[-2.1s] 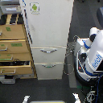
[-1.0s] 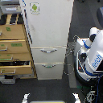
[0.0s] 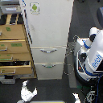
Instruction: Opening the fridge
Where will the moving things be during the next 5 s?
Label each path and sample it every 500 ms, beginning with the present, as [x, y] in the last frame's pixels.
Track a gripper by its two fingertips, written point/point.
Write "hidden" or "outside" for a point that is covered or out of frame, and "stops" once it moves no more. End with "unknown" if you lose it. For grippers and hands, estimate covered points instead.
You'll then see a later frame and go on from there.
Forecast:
robot's right gripper: [29, 81]/[36, 86] [26, 65]/[33, 67] [24, 55]/[32, 56] [24, 47]/[31, 48] [24, 40]/[32, 41] [24, 36]/[32, 36] [24, 33]/[32, 33] [25, 28]/[32, 28] [26, 27]/[32, 27] [27, 29]/[32, 29] [28, 30]/[31, 30]

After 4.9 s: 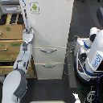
white fridge door: [47, 22] [47, 22] [47, 23] [48, 26] [52, 33] [62, 37] [76, 39] [81, 39] [83, 38] [85, 37] [89, 34]
robot's right gripper: [28, 30]/[31, 30] [28, 31]/[30, 31] [29, 34]/[31, 34] [32, 45]/[34, 45] [33, 62]/[33, 63] [26, 59]/[26, 59] [21, 65]/[21, 65] [20, 63]/[22, 64] [40, 54]/[45, 56] [66, 49]/[73, 56] [93, 59]/[101, 71]

